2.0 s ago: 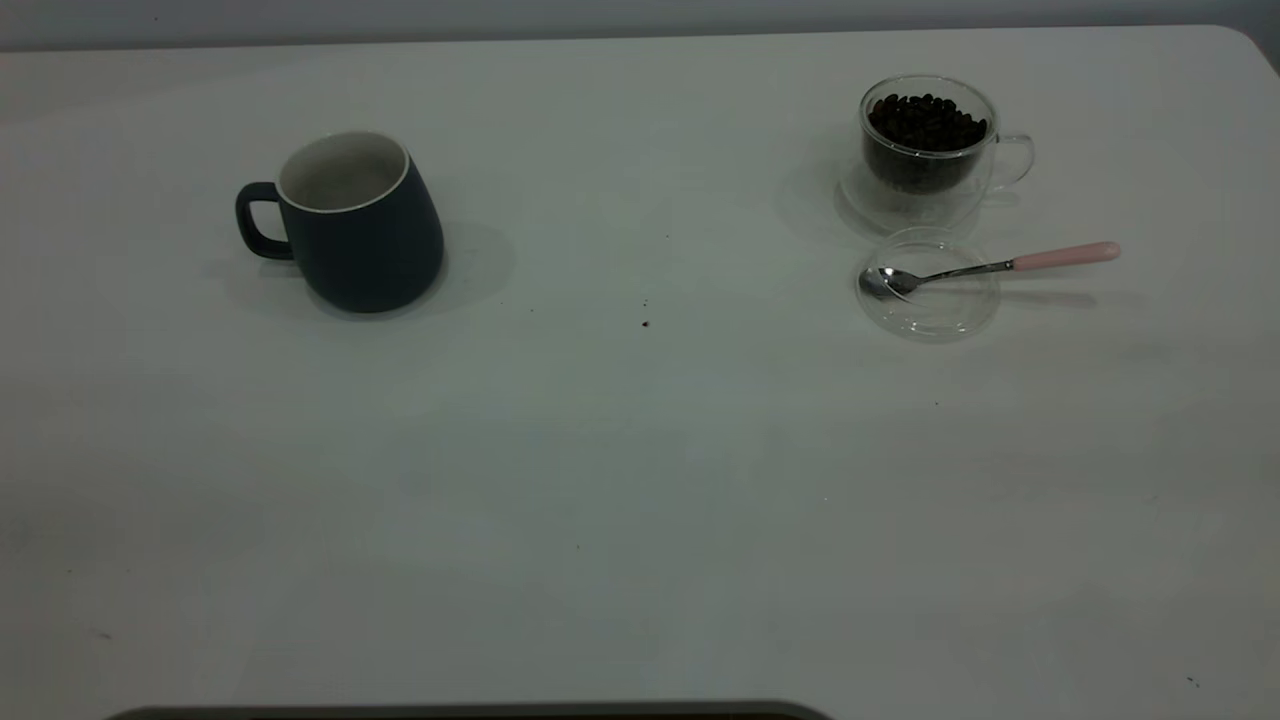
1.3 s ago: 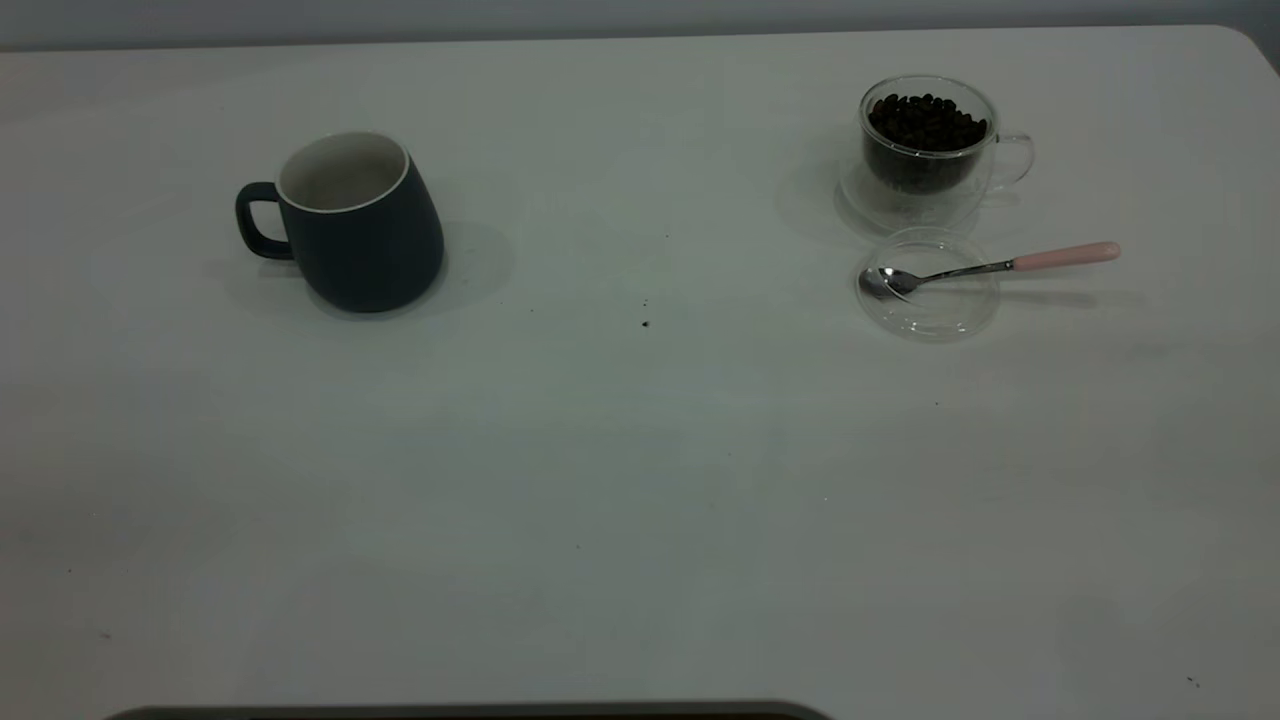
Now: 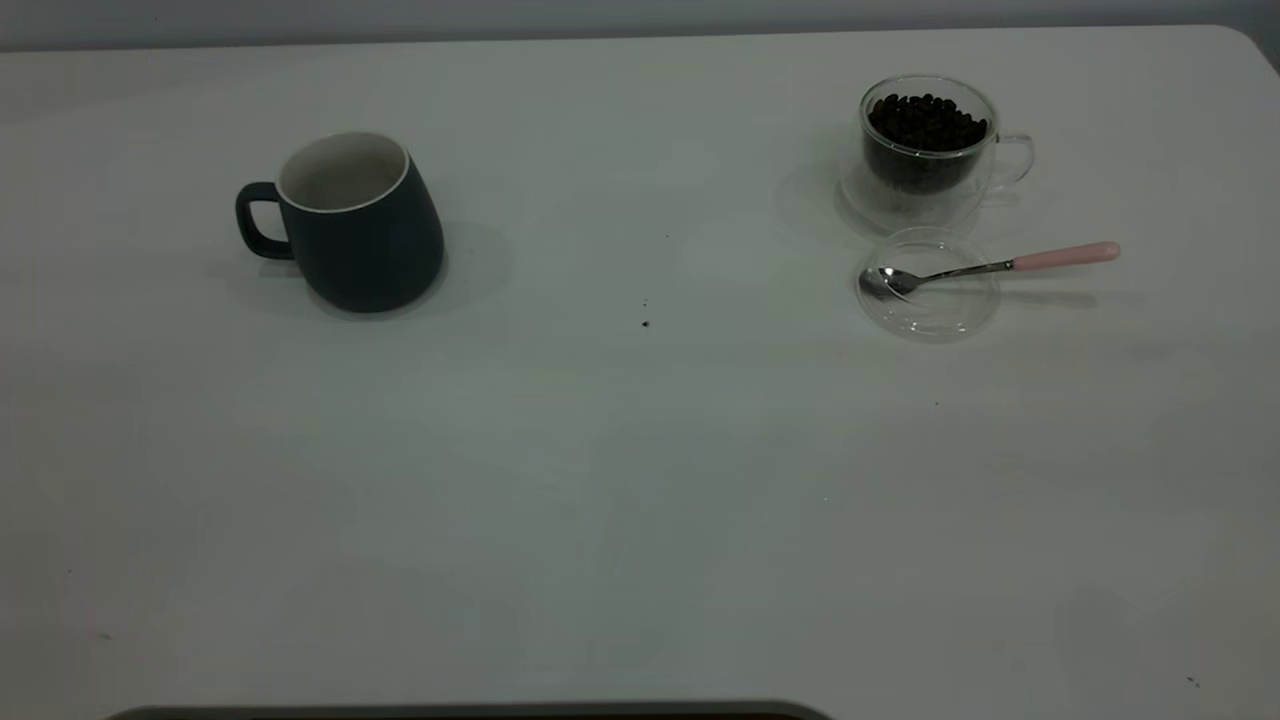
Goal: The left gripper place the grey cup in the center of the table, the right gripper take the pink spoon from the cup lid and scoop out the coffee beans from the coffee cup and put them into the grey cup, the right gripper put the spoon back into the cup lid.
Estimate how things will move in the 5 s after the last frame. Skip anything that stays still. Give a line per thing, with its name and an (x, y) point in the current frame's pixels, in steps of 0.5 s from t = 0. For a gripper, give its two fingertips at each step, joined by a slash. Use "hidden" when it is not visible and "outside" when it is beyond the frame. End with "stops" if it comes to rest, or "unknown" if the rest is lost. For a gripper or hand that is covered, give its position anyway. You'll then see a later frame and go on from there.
dark grey mug: (348, 222) (348, 222) (348, 222) (348, 222) (368, 222) (416, 220) (540, 206) stops
robot's left gripper: outside outside outside (172, 131)/(177, 177) (244, 161)/(241, 215) (359, 193)/(350, 249) (479, 164)/(479, 224) (430, 167)/(423, 225) outside outside outside

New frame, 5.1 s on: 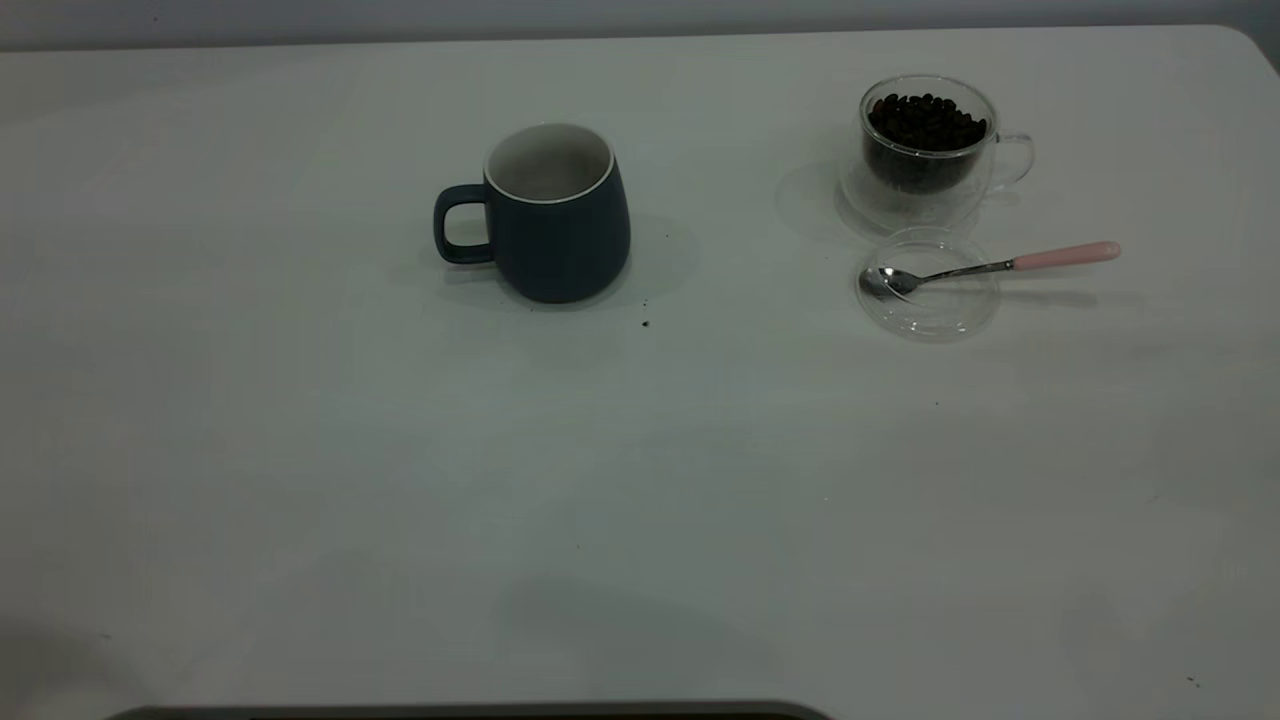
robot's right gripper: outside outside outside outside outside outside outside (1236, 36)/outside (1228, 118)/(1278, 136) (1144, 198)/(1175, 229) (1120, 187)/(1149, 232)

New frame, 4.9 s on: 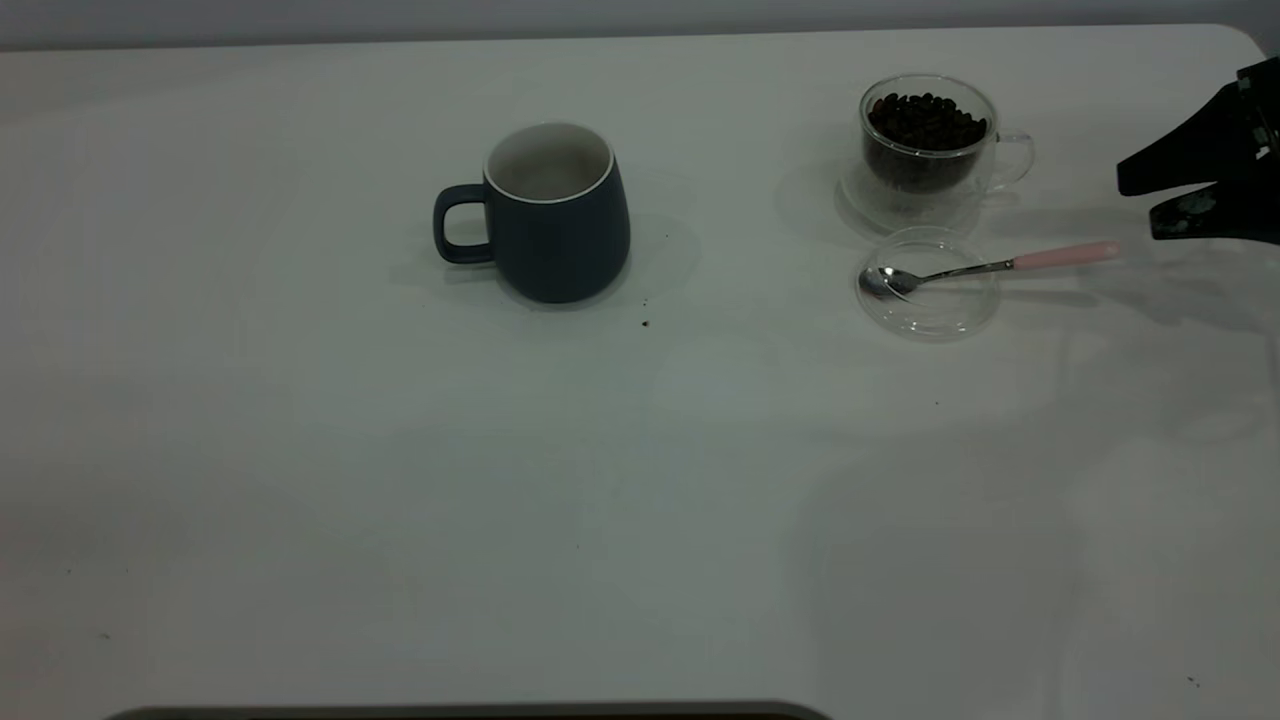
pink-handled spoon: (988, 268) (988, 268) (988, 268) (988, 268) (986, 261) (1030, 233) (1040, 113) (1039, 75) (1017, 106) (1018, 122) (1030, 114)
robot's right gripper: (1128, 184)/(1159, 227) (1097, 223)/(1122, 270) (1045, 234)/(1065, 283) (1039, 238)/(1056, 278) (1045, 254)/(1048, 262) (1099, 221)/(1102, 228) outside/(1140, 1) (1107, 60)/(1113, 68) (1064, 102)/(1069, 110) (1091, 103)/(1095, 113) (1088, 111)/(1091, 123)

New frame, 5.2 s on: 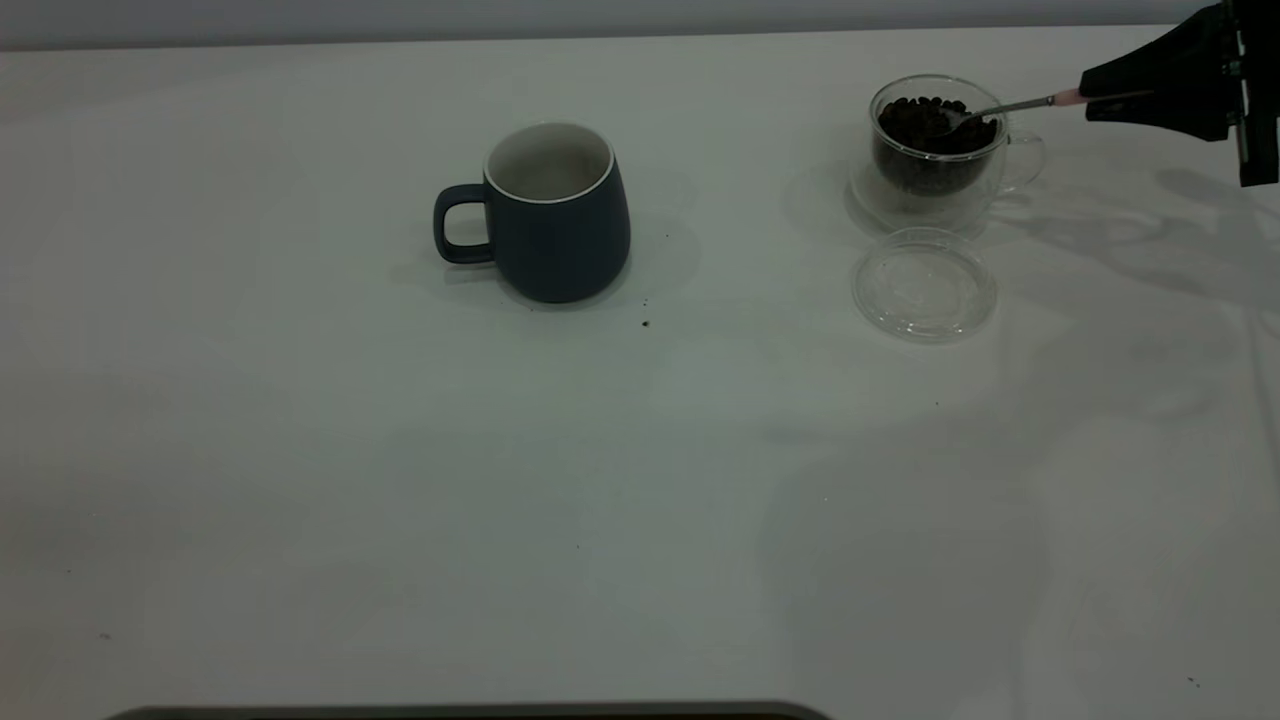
pink-handled spoon: (1030, 106) (1052, 76) (1038, 70) (936, 79) (832, 91) (750, 101) (654, 100) (647, 108) (644, 100) (684, 43) (924, 97)
robot's right gripper: (1092, 95)/(1095, 107) (1126, 64)/(1127, 77) (1120, 60)/(1121, 74) (985, 67)/(987, 80) (895, 77)/(898, 91) (820, 85)/(823, 98) (724, 80)/(728, 94) (692, 88)/(697, 100) (700, 81)/(705, 87) (722, 29)/(728, 33) (1055, 50)/(1058, 58)

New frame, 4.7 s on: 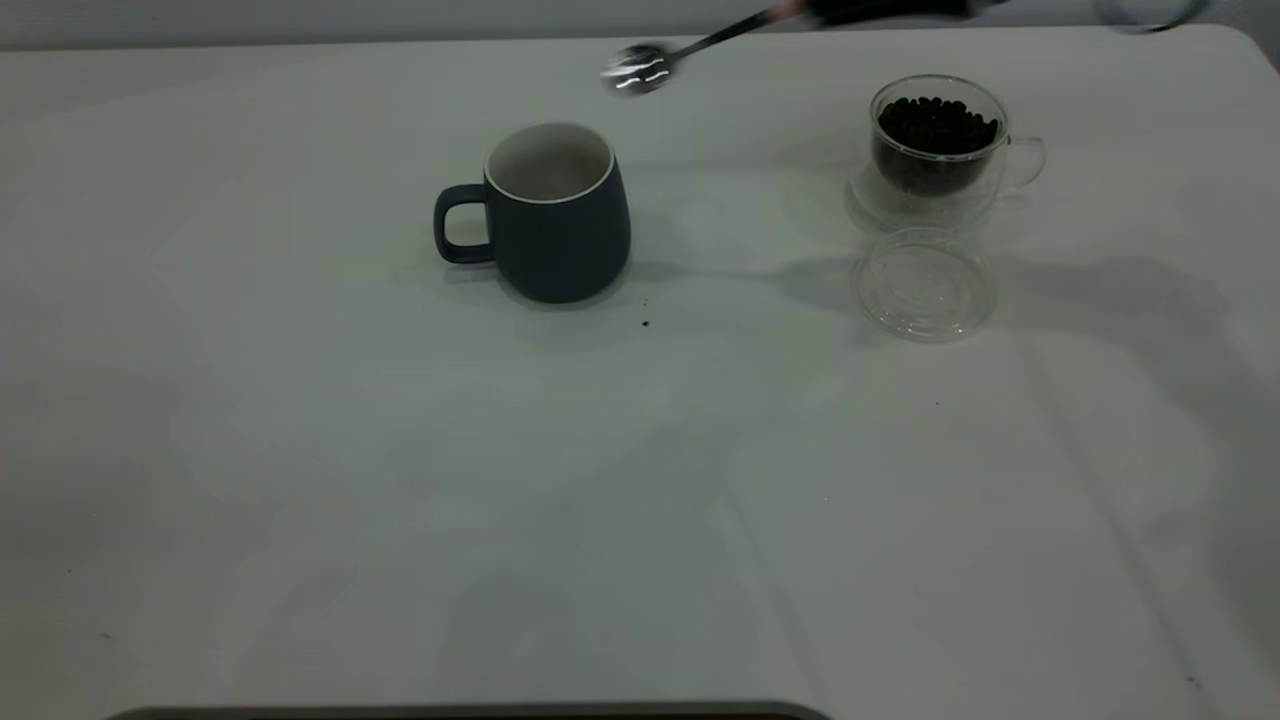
pink-handled spoon: (744, 28) (1025, 136) (1015, 223) (1001, 267) (989, 279) stops
robot's right gripper: (816, 1)/(821, 6) (1106, 117)/(1109, 125) (1080, 217)/(1083, 226) (1067, 265)/(1071, 274) (1056, 263)/(1070, 290) (1045, 241)/(1072, 285) (1062, 166)/(1105, 193) outside outside outside outside

